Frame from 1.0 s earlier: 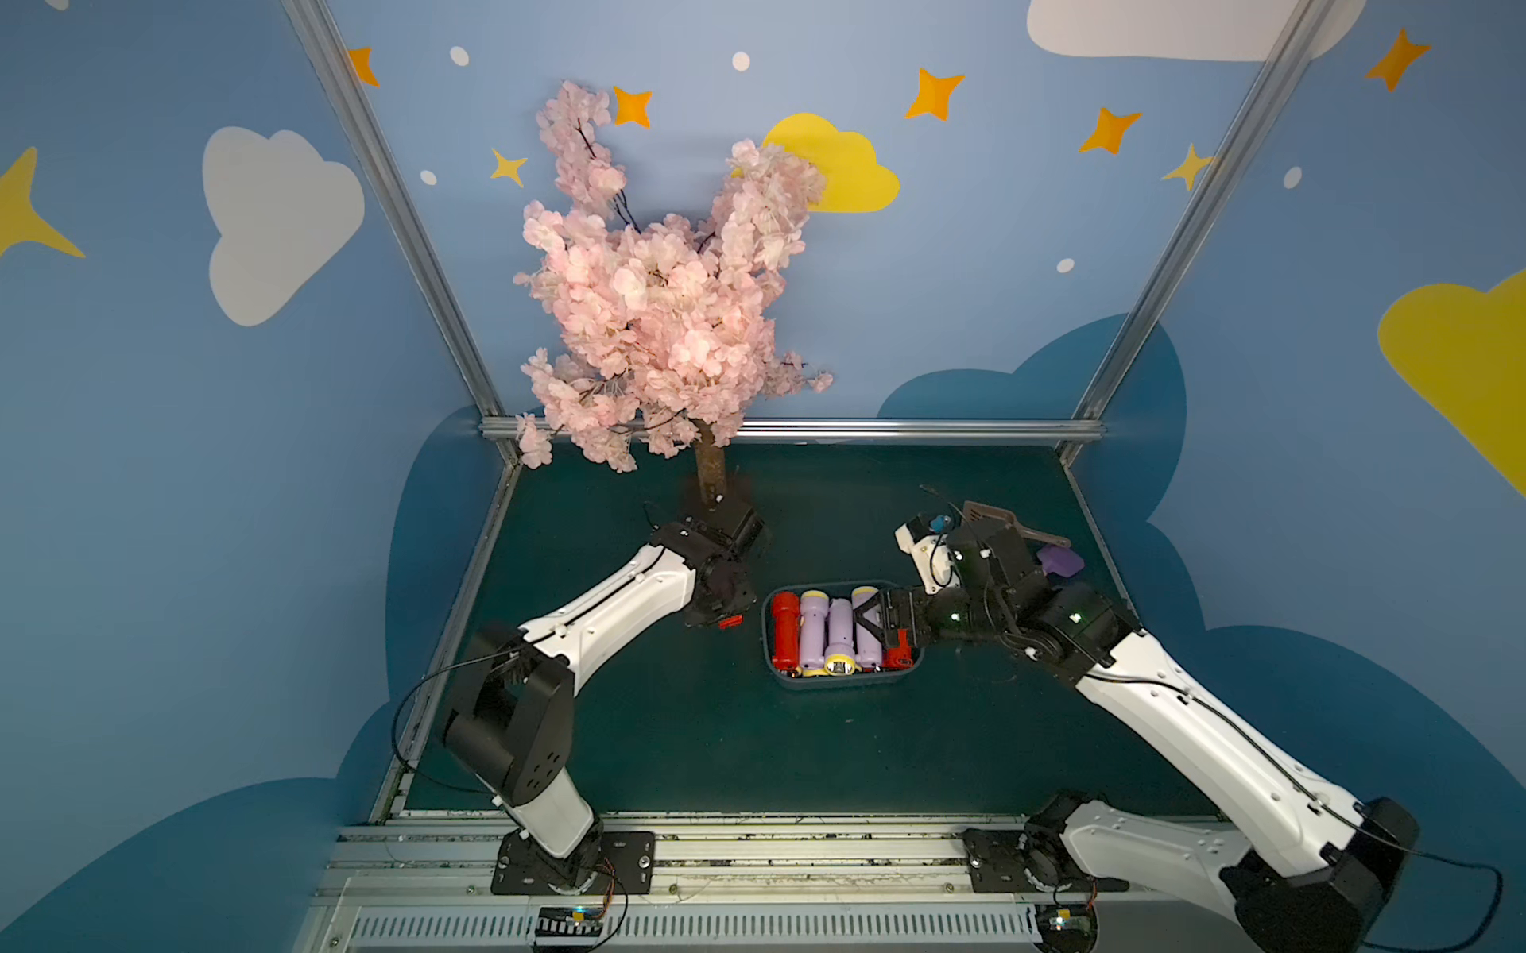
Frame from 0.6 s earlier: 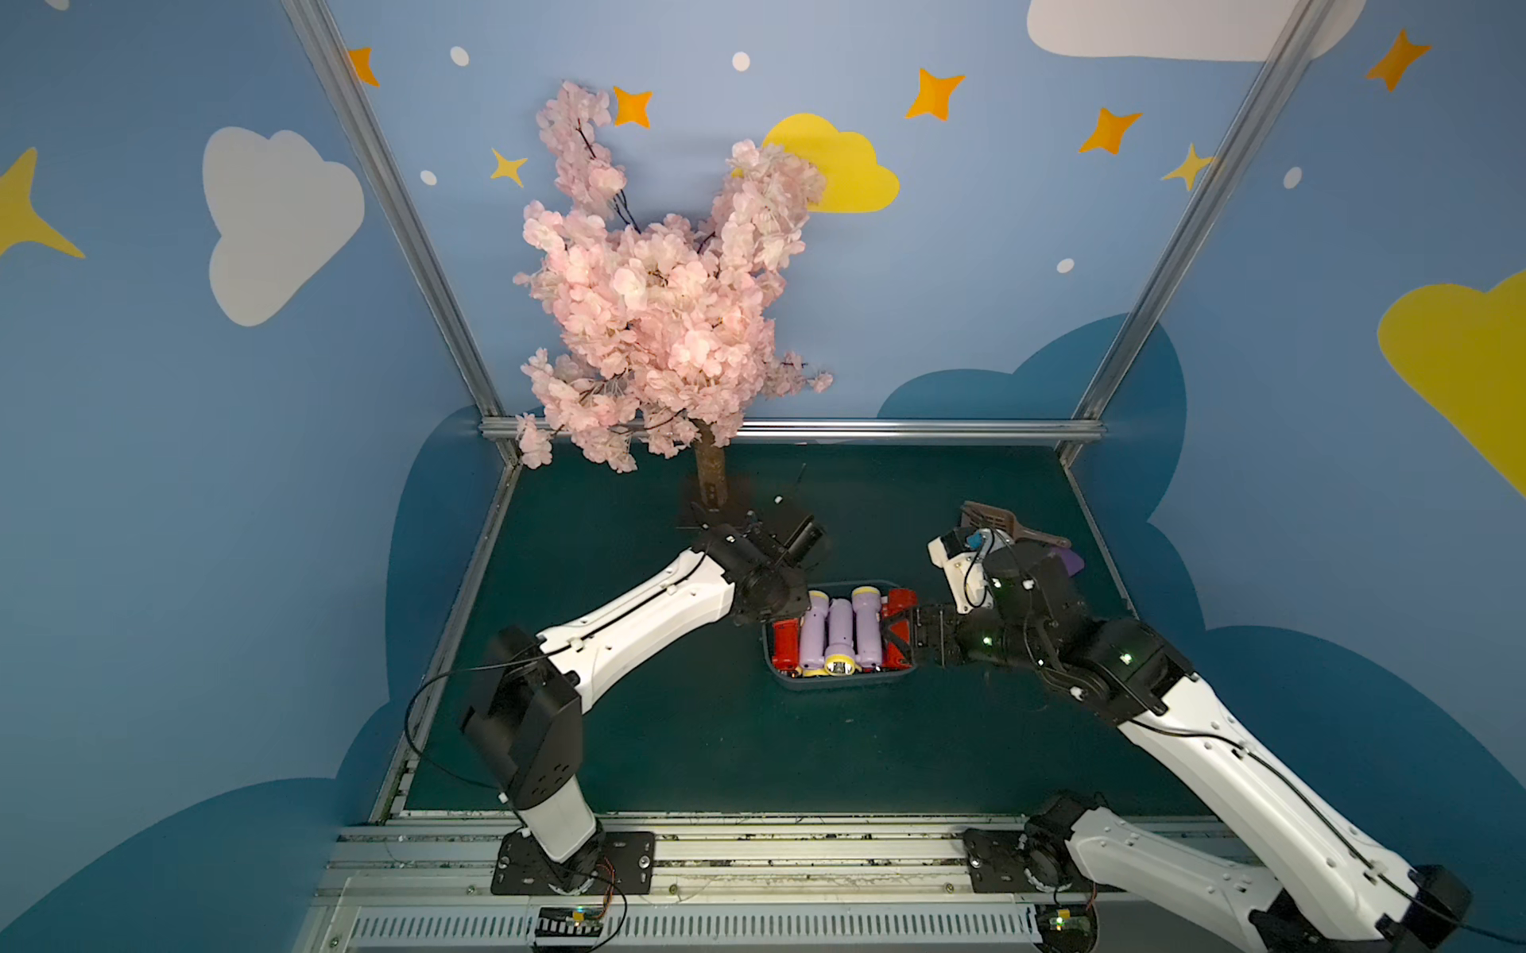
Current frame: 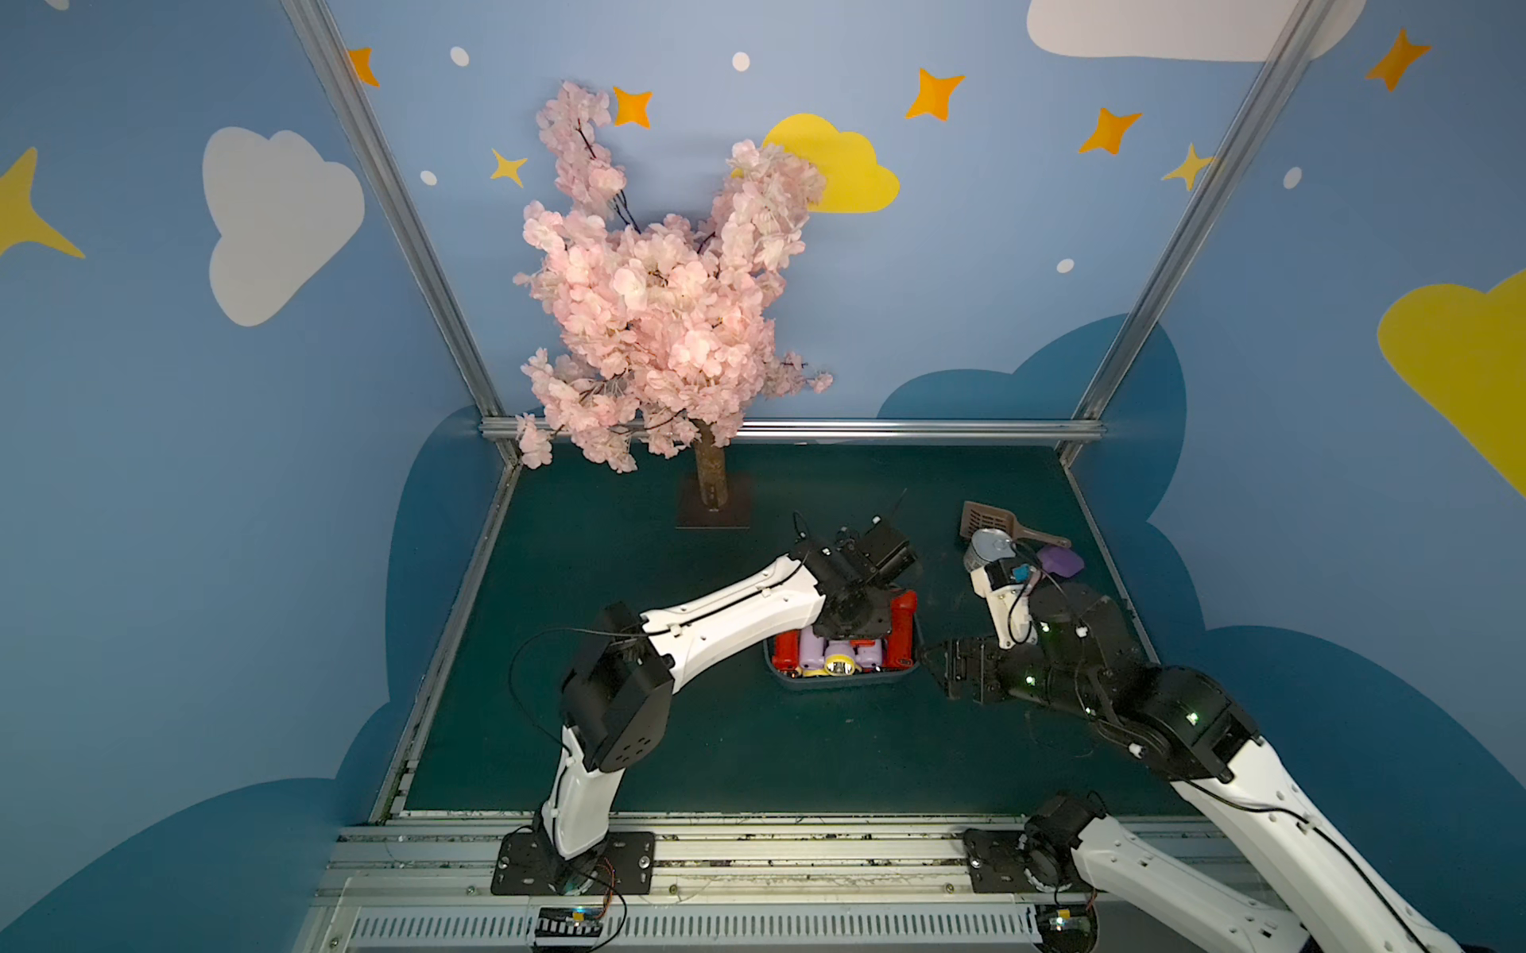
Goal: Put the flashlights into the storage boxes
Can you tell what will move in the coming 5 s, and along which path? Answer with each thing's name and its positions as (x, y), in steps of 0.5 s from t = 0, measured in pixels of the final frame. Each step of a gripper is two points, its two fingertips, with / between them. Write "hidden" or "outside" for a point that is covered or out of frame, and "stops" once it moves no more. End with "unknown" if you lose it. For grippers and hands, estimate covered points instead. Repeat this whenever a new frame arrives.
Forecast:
left gripper: (842, 639)/(873, 629) (842, 643)/(873, 633) (838, 645)/(876, 634) (804, 645)/(844, 625) (727, 635)/(749, 599) (662, 640)/(671, 602) (652, 634)/(657, 598) (635, 633)/(640, 600) (644, 622)/(646, 593) stops
right gripper: (935, 691)/(923, 653) (937, 695)/(925, 657) (934, 696)/(922, 658) (934, 685)/(926, 646) (947, 652)/(949, 610) (968, 632)/(973, 594) (983, 634)/(990, 598) (988, 631)/(995, 602) (970, 626)/(968, 597) stops

